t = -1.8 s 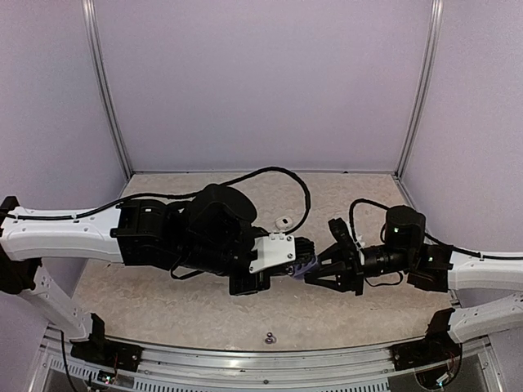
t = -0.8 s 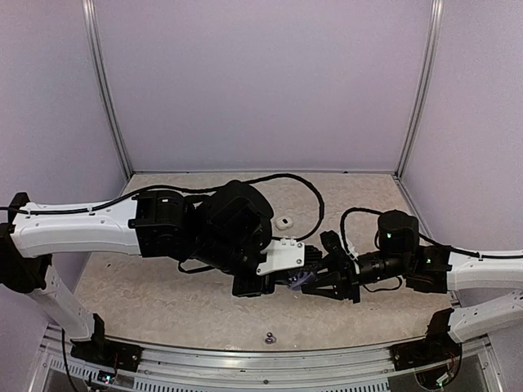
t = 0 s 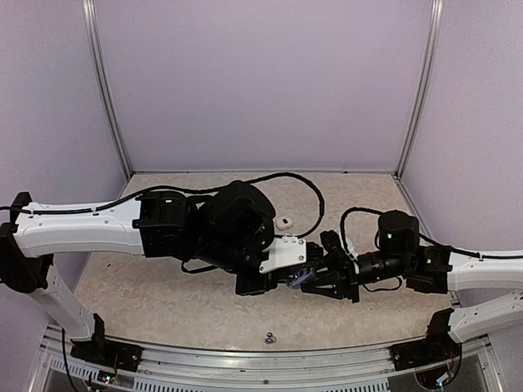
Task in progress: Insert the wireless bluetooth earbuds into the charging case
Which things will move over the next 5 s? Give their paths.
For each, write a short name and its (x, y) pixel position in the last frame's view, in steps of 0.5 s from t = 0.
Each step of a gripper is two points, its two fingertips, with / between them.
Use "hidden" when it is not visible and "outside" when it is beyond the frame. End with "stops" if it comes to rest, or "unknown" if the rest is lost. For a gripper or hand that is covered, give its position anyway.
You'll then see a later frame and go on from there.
purple charging case: (300, 274) (298, 270) (300, 260) (305, 241) (308, 227) (309, 222) (309, 222) (310, 224) (310, 223) (311, 220) (312, 218)
shiny purple earbud: (296, 278) (293, 273) (295, 265) (300, 247) (303, 233) (303, 228) (303, 227) (304, 229) (304, 228) (306, 225) (308, 223)
robot's left gripper: (289, 276)/(289, 281) (289, 269)/(290, 284) (286, 253)/(288, 277) (246, 194)/(271, 229) (273, 202)/(299, 216) (282, 205)/(306, 216) (284, 208)/(303, 217) (282, 213)/(302, 222) (282, 211)/(304, 222) (286, 216)/(306, 227) (289, 216)/(309, 225)
robot's right gripper: (302, 288)/(301, 277) (302, 284)/(301, 273) (303, 279)/(302, 268) (306, 258)/(308, 245) (308, 240)/(310, 228) (308, 240)/(310, 228) (308, 240)/(310, 228) (308, 241)/(311, 229) (308, 241)/(311, 229) (310, 238)/(313, 226) (311, 237)/(314, 225)

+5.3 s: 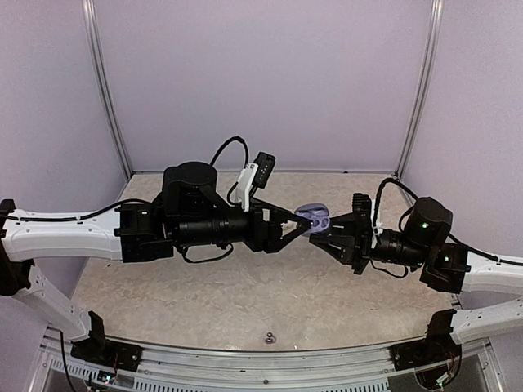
purple charging case: (313, 219) (315, 220) (316, 222) (316, 223) (316, 224) (316, 224) (318, 224) (321, 228) (326, 231) stops
shiny purple earbud: (308, 224) (309, 225) hidden hidden hidden hidden (310, 230) (312, 233) (317, 237) stops
robot's left gripper: (290, 215)/(309, 224) (295, 214)/(313, 221) (294, 214)/(309, 219) (294, 217)/(307, 223) (296, 221)/(310, 227) (296, 219)/(314, 228) (271, 210)/(291, 231) (256, 304)/(266, 332) (273, 326)/(276, 354) (272, 331)/(271, 348) (272, 333)/(271, 344)
robot's right gripper: (311, 238)/(314, 226) (312, 239)/(315, 227) (313, 239)/(316, 226) (314, 241)/(317, 229) (315, 243)/(318, 231) (315, 243)/(318, 231) (315, 240)/(318, 228) (320, 245)/(323, 234) (325, 248)/(328, 237) stops

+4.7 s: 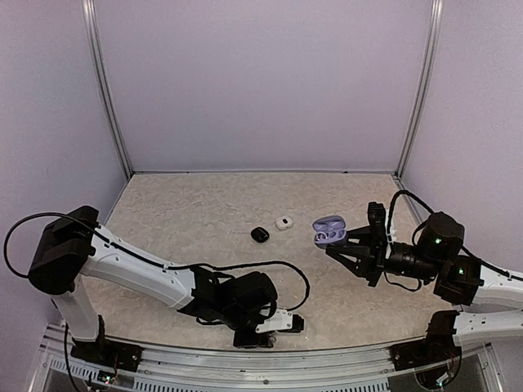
purple charging case: (330, 232) (329, 232) (326, 225) (325, 206) (319, 202) (314, 200) stops
shiny purple earbud: (321, 238) (320, 238) (318, 230) (317, 210) (313, 204) hidden hidden hidden hidden hidden hidden
shiny purple earbud: (270, 338) (266, 333) (269, 294) (282, 223) (302, 202) hidden hidden hidden hidden hidden hidden
robot's left gripper: (271, 332)/(270, 346) (270, 332)/(269, 342) (266, 291)/(269, 300) (274, 224)/(281, 231) (296, 195)/(306, 199) (305, 196)/(314, 199) (307, 199)/(318, 202) (308, 195)/(321, 198) (309, 194)/(323, 197) (308, 193)/(327, 197) (309, 194)/(333, 202)
robot's right gripper: (328, 249)/(331, 238) (328, 248)/(331, 238) (325, 240)/(329, 231) (320, 221)/(327, 212) (312, 214)/(320, 206) (304, 216)/(312, 207) (301, 212)/(309, 204) stops

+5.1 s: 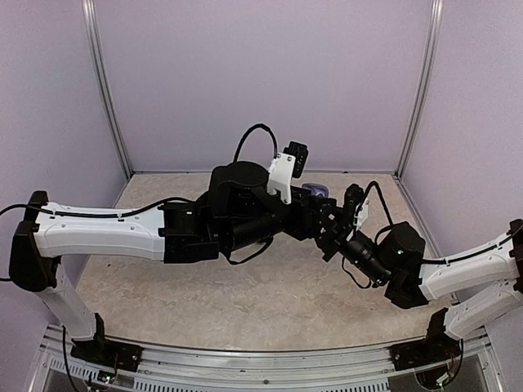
purple charging case: (315, 198) (317, 198) (319, 201) (310, 220) (302, 236) (300, 238) (299, 239) (300, 241) (303, 243) stops
shiny purple earbud: hidden (306, 197) (310, 200) (301, 221) hidden hidden hidden hidden hidden hidden hidden
shiny purple earbud: hidden hidden (323, 201) (317, 221) (309, 236) (308, 238) hidden hidden hidden (315, 238) (312, 240)
robot's left gripper: (309, 194)/(334, 203) (308, 185)/(336, 198) (274, 157)/(309, 178) (265, 176)/(288, 206) (286, 202)/(306, 235) (289, 202)/(309, 235) (289, 205)/(311, 238) (290, 206)/(313, 240) (298, 205)/(318, 242) (288, 193)/(307, 238) (286, 198)/(307, 241)
robot's right gripper: (304, 211)/(312, 205) (307, 210)/(314, 205) (310, 213)/(317, 206) (304, 240)/(307, 230) (297, 255)/(298, 243) (295, 257)/(296, 245) (294, 259)/(295, 247) (294, 261)/(295, 249) (299, 263)/(299, 251) (303, 256)/(303, 244) (302, 260)/(301, 247)

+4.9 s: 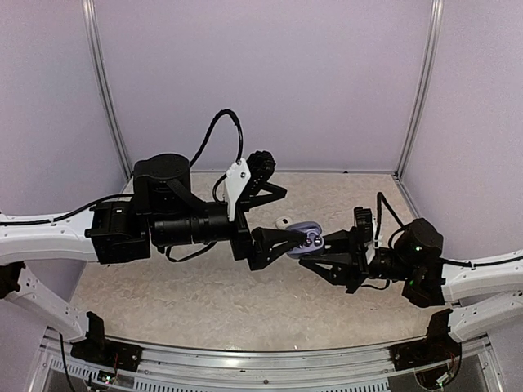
purple charging case: (305, 239) (303, 240) (304, 243) (304, 244) (304, 245) (302, 247) (301, 249) (298, 245) (292, 238) hidden hidden
shiny purple earbud: (312, 240) (312, 241) (313, 243) (313, 244) (313, 245) (311, 248) (309, 250) (307, 246) (301, 238) hidden hidden
robot's left gripper: (285, 194)/(305, 237) (288, 202)/(309, 242) (288, 207)/(310, 245) (292, 208)/(310, 252) (298, 197)/(318, 240) (299, 204)/(320, 241) (303, 211)/(322, 253) (296, 215)/(314, 264) (285, 227)/(296, 284) (292, 231)/(306, 284) (293, 226)/(309, 278)
robot's right gripper: (302, 259)/(301, 246) (300, 260)/(300, 247) (301, 263)/(301, 250) (304, 262)/(304, 249) (302, 264)/(301, 251) (299, 269)/(299, 257) (300, 272)/(299, 260) (300, 266)/(299, 253) (291, 252)/(293, 240) (289, 255)/(291, 244) (289, 256)/(291, 245)

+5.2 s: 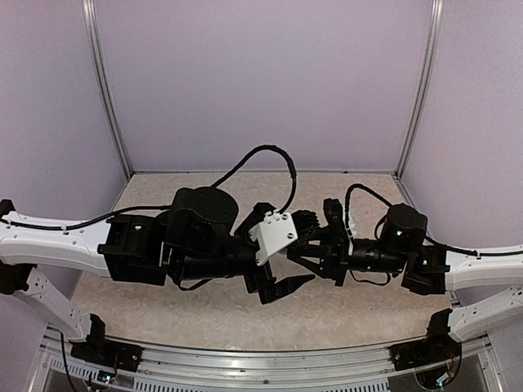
purple charging case: hidden hidden (292, 230) (292, 229) (293, 227) (295, 225) (296, 228) (299, 224) (300, 224) stops
robot's left gripper: (295, 225)/(312, 276) (292, 222)/(312, 272) (293, 221)/(310, 269) (294, 222)/(307, 264) (291, 220)/(300, 246) (287, 208)/(295, 220) (297, 215)/(301, 221) (297, 218)/(300, 221) (296, 217)/(301, 221) (297, 220)/(303, 225) (302, 216)/(306, 218)
robot's right gripper: (288, 254)/(291, 244) (289, 249)/(291, 239) (291, 246)/(293, 236) (291, 249)/(293, 238) (291, 249)/(293, 238) (294, 243)/(297, 232) (295, 245)/(298, 234) (298, 241)/(302, 230) (299, 242)/(304, 231) (300, 240)/(305, 230) (302, 236)/(308, 226)

